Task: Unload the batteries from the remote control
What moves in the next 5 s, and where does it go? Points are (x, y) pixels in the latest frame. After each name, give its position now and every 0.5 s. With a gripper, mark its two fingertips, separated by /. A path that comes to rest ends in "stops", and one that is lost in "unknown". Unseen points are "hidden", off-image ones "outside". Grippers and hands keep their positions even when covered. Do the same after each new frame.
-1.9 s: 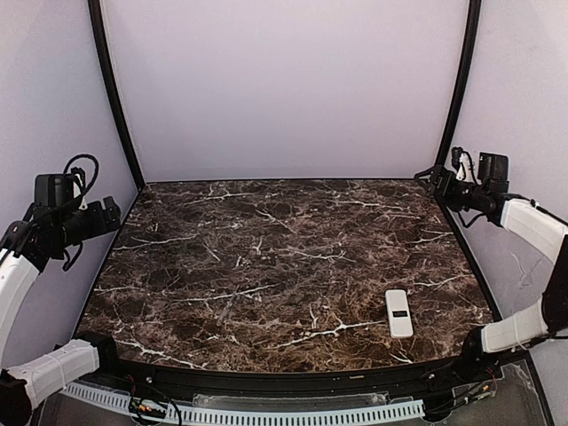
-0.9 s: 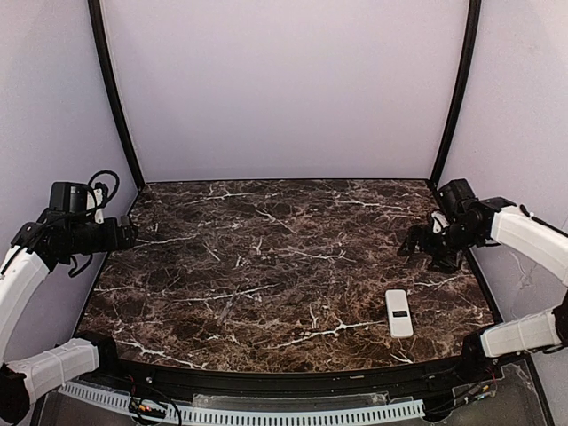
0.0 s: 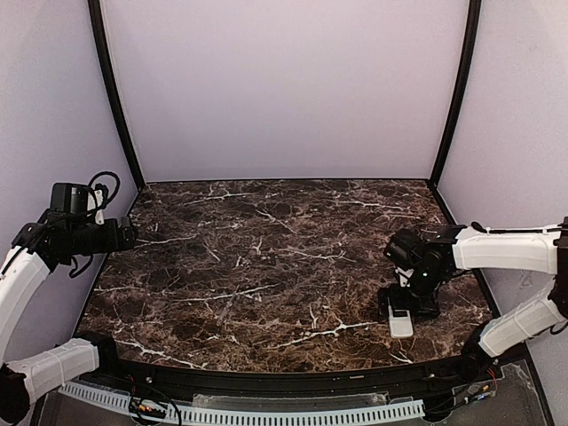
white remote control: (399, 313) (399, 313) (399, 312) (396, 308) (364, 277) (332, 251) (303, 247) (277, 251) (264, 254) (260, 251) (257, 247)
small white battery cover: (401, 328) (401, 328) hidden hidden hidden hidden (321, 258) (298, 261) (285, 262) (280, 260) (277, 258)
robot's left gripper: (105, 237)/(137, 232) (105, 238)/(137, 233) (104, 238)/(137, 233) (105, 239)/(137, 234) (120, 238)/(151, 234) (156, 237)/(176, 230) (193, 239)/(209, 232) (226, 243)/(239, 236) (237, 244)/(248, 237) (243, 246)/(251, 240) (249, 249)/(255, 244)
robot's right gripper: (379, 319)/(415, 320) (386, 331)/(420, 330) (392, 330)/(418, 329) (393, 329)/(414, 328) (367, 296)/(388, 293) (335, 275)/(353, 265) (314, 272)/(327, 255) (291, 277)/(300, 254) (281, 275)/(289, 252) (276, 272)/(284, 249) (274, 269)/(283, 246)

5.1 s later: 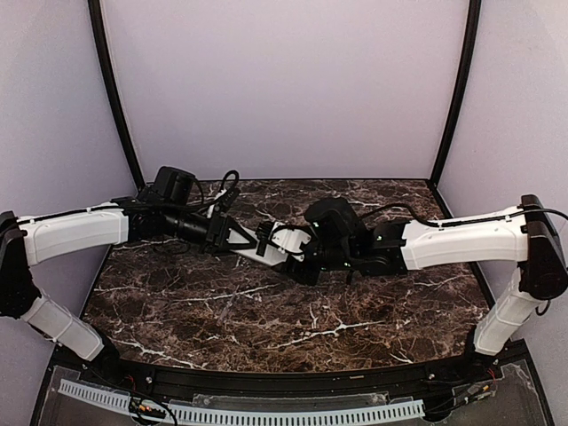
white remote control: (257, 247) (256, 245) (250, 241) (233, 235) (233, 236) (247, 224) (256, 215) (263, 218) (267, 222) (271, 227) (272, 228)
small white battery cover: (277, 257) (276, 256) (272, 249) (253, 240) (254, 240) (270, 227) (279, 216) (287, 219) (291, 223) (296, 228) (297, 230)
robot's left gripper: (250, 249)/(255, 245) (252, 248)/(255, 246) (247, 246)/(250, 244) (229, 240)/(233, 239) (228, 244)/(232, 242) (244, 229)/(247, 227) (254, 220)/(255, 217) (259, 222)/(260, 218) (266, 230)/(267, 226) (269, 233)/(269, 230) (270, 234)/(270, 231)
robot's right gripper: (274, 268)/(283, 245) (273, 266)/(282, 244) (269, 266)/(291, 230) (283, 261)/(310, 230) (304, 241)/(330, 230) (301, 233)/(320, 231) (311, 216)/(326, 225) (301, 214)/(309, 225) (294, 221)/(299, 232) (290, 225)/(294, 233) (290, 229)/(292, 233)

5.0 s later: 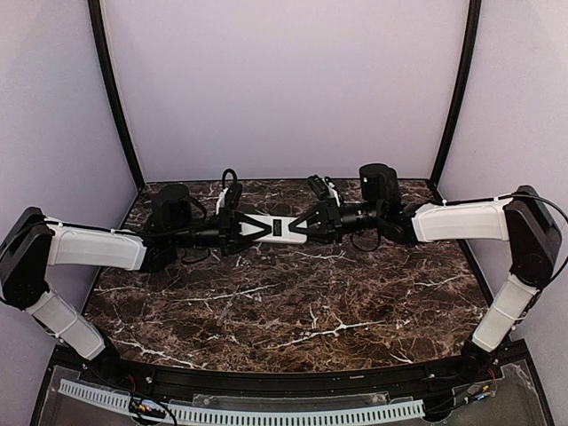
robot's right gripper: (290, 229)/(292, 233) (290, 228)/(292, 231) (292, 226)/(292, 229) (289, 230)/(291, 237) (290, 229)/(296, 238) (291, 229)/(298, 237) (292, 233)/(296, 237) (293, 234)/(296, 237) (294, 234)/(296, 237) (295, 237)/(297, 240) (296, 239)/(297, 243)

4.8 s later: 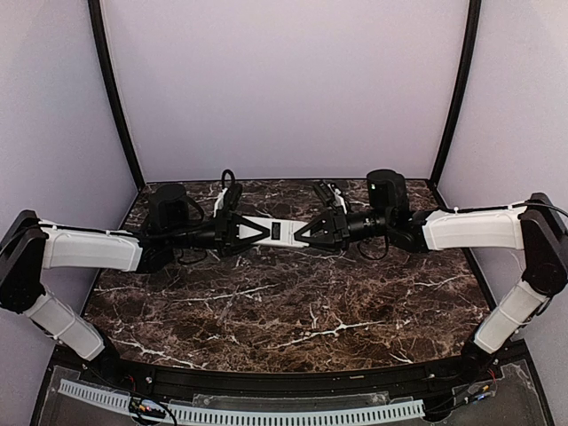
white remote control: (272, 231) (271, 231) (270, 231) (268, 233) (268, 233) (268, 233) (263, 236) (254, 246) (251, 253) (248, 258) (248, 259)
small white battery cover: (300, 234) (300, 234) (300, 234) (301, 234) (302, 233) (301, 231) (315, 222) (343, 226) (365, 250) (380, 273) (373, 275)
robot's left gripper: (268, 236)/(268, 233) (267, 236)/(267, 233) (266, 236)/(266, 233) (265, 238)/(265, 235) (264, 239)/(265, 236) (264, 239)/(265, 236) (259, 241)/(260, 239) (249, 250)/(251, 249) (245, 261)/(247, 260) stops
robot's right gripper: (295, 238)/(297, 241) (298, 239)/(300, 242) (301, 239)/(303, 241) (303, 238)/(304, 240) (304, 238)/(305, 238) (304, 235)/(304, 236) (317, 226)/(317, 226) (342, 228)/(344, 228) (375, 255)/(376, 254) (380, 273)/(381, 271) (369, 278)/(374, 274)

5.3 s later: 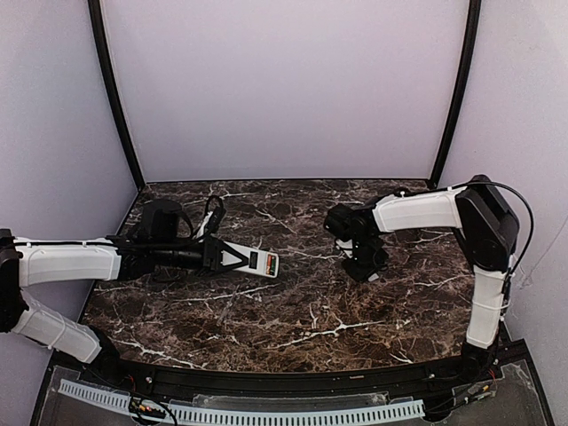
white remote control: (248, 259) (251, 259) (265, 271) (274, 286) (276, 293) (273, 296) (271, 298) stops
robot's left gripper: (245, 263)/(247, 261) (246, 261)/(248, 260) (262, 272)/(265, 271) (272, 291)/(274, 289) (272, 298)/(275, 296) (267, 302)/(275, 297) (255, 298)/(269, 294) (240, 294)/(256, 292) (222, 291)/(239, 293) (221, 290)/(235, 294) (222, 300)/(233, 304)
robot's right gripper: (360, 281)/(369, 274) (338, 280)/(357, 268) (332, 266)/(359, 252) stops

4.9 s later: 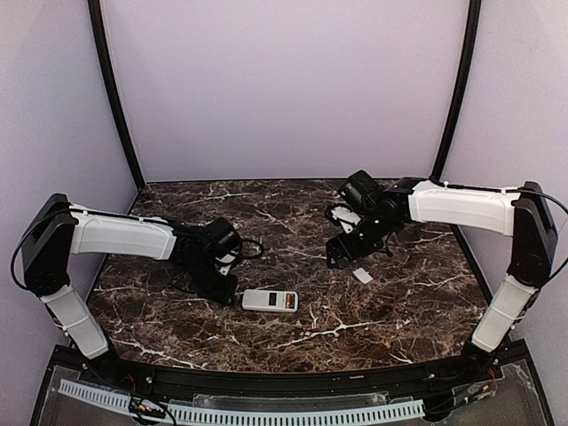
thin clear-handled screwdriver: (228, 306) (228, 306) (229, 301) (232, 287) (243, 270) (256, 248) (265, 229) (278, 216) (277, 212) (278, 217) (283, 227)
robot's left gripper: (222, 300)/(233, 304) (225, 304)/(234, 307) (229, 304)/(233, 305) (233, 280)/(237, 281) (245, 266)/(248, 267) (257, 248)/(259, 249) (265, 230)/(266, 231) (279, 214)/(279, 214) (278, 203)/(278, 203) (263, 209)/(267, 209) (243, 218)/(250, 217)
robot's right gripper: (329, 265)/(354, 252) (329, 265)/(355, 252) (330, 265)/(355, 253) (328, 265)/(353, 253) (317, 246)/(340, 237) (312, 232)/(325, 223) (302, 235)/(308, 222) (277, 238)/(279, 227) (270, 230)/(271, 229) (270, 236)/(271, 234) (290, 253)/(292, 250)

